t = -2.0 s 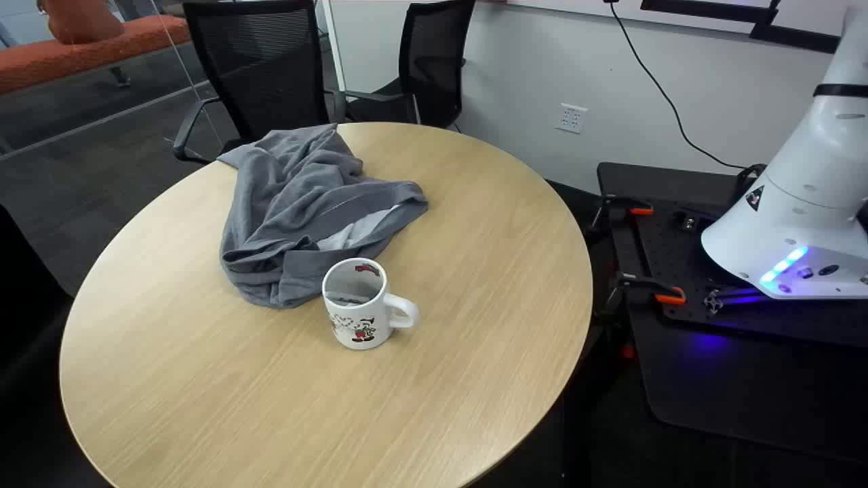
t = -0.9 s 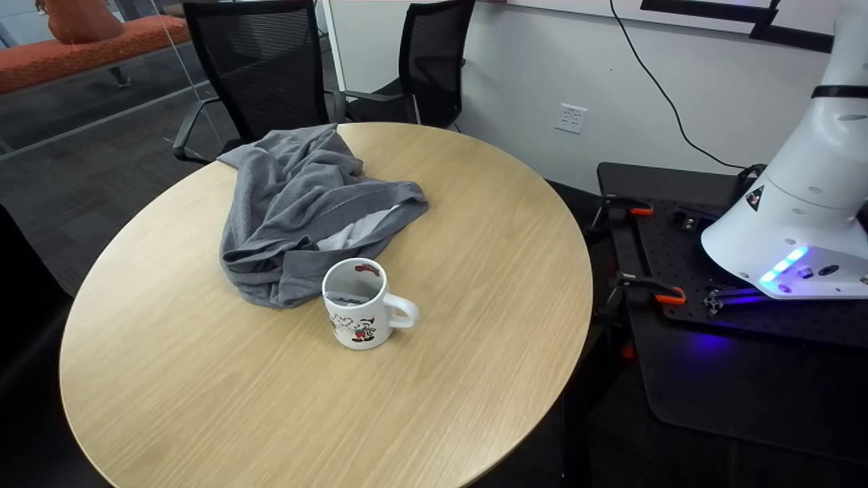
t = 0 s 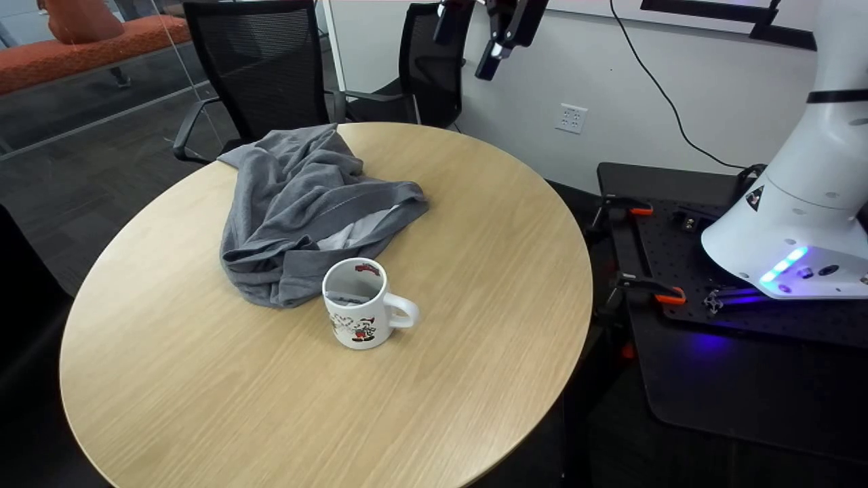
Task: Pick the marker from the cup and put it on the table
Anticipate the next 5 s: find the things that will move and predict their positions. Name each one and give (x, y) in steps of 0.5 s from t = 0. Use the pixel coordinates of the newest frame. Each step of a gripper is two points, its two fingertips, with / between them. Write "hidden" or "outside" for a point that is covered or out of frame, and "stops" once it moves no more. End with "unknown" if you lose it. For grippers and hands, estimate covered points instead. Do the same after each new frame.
gripper: (439, 44)/(479, 76) (416, 105)/(465, 138) (404, 159)/(458, 193) (383, 186)/(428, 225) (368, 215)/(407, 257) (365, 221)/(404, 263) (368, 226)/(406, 267) (372, 246)/(395, 275) (369, 257)/(384, 277) (360, 265)/(373, 285) (350, 270)/(362, 289)

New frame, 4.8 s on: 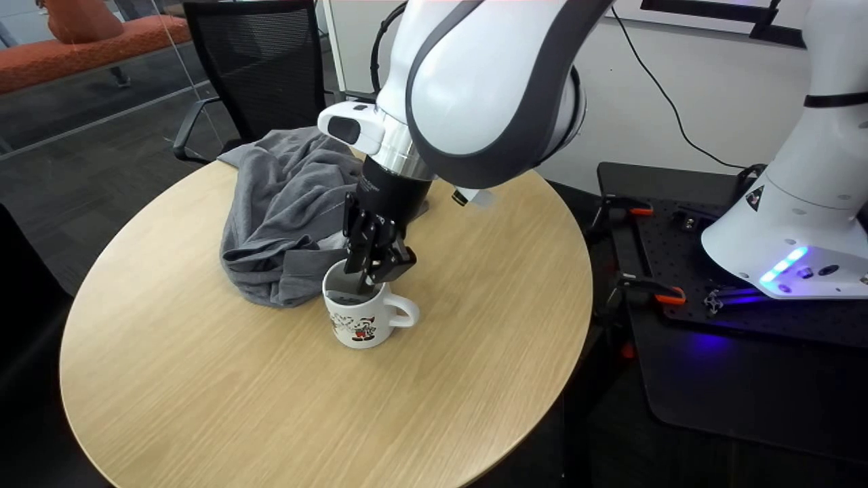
green-capped marker: (353, 302) (353, 302) (353, 302) (349, 299) (343, 288) (342, 264) (360, 209) (400, 170) (448, 148) (466, 138) (463, 135)
gripper: (353, 269)/(365, 288) (346, 273)/(357, 293) (341, 281)/(351, 299) (341, 289)/(344, 295) (336, 284)/(339, 290) (325, 260)/(328, 267) (346, 194)/(348, 202) (393, 147)/(394, 154) (454, 123)/(453, 128) (461, 125)/(460, 130) (457, 114)/(455, 119)

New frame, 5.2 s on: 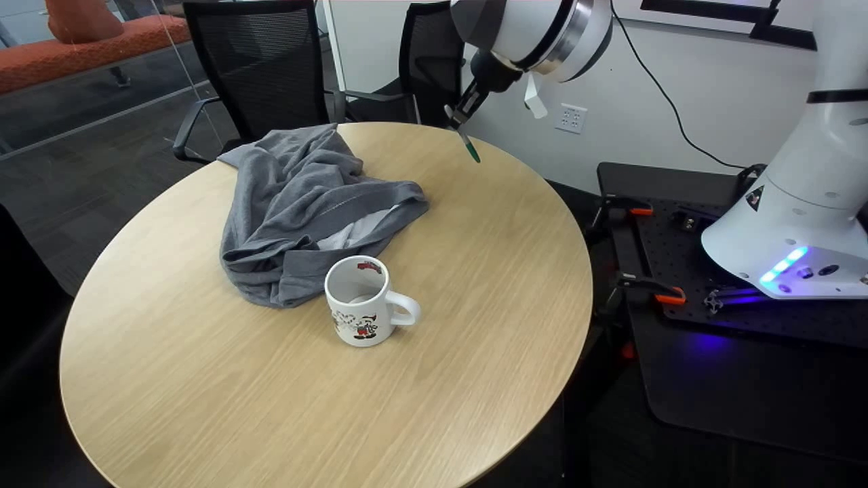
green-capped marker: (462, 134) (460, 133) (457, 133) (456, 130) (453, 130) (451, 130) (449, 132) (453, 143) (456, 155) (458, 164) (457, 167)
gripper: (458, 119)/(456, 123) (454, 124)/(452, 128) (453, 120)/(450, 124) (449, 119)/(447, 123) (429, 98)/(427, 102) (429, 103)/(427, 107) (438, 124)/(437, 128) (446, 143)/(445, 147) (451, 154)/(450, 158) (446, 143)/(442, 159) (436, 101)/(426, 129)

